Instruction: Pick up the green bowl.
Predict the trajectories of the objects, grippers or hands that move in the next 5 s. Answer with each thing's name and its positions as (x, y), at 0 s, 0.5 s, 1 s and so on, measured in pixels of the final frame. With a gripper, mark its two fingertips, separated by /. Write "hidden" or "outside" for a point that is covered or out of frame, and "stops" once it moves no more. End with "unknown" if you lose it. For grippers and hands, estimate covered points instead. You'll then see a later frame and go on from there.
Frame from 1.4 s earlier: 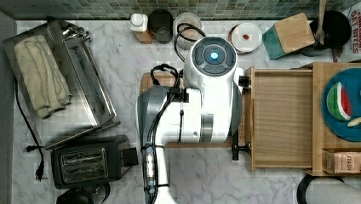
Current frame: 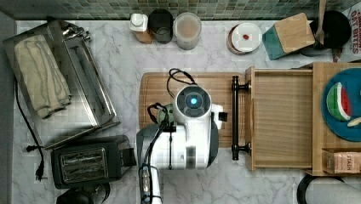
gripper: (185, 125)/(182, 121) (186, 132)/(176, 119) (185, 137)/(170, 117) (181, 135)/(167, 116) (182, 133)/(168, 114) (182, 139)/(168, 121) (182, 138)/(168, 121) (181, 138)/(170, 124) (176, 133)/(173, 129) (176, 133)/(174, 130) (176, 145)/(174, 141)

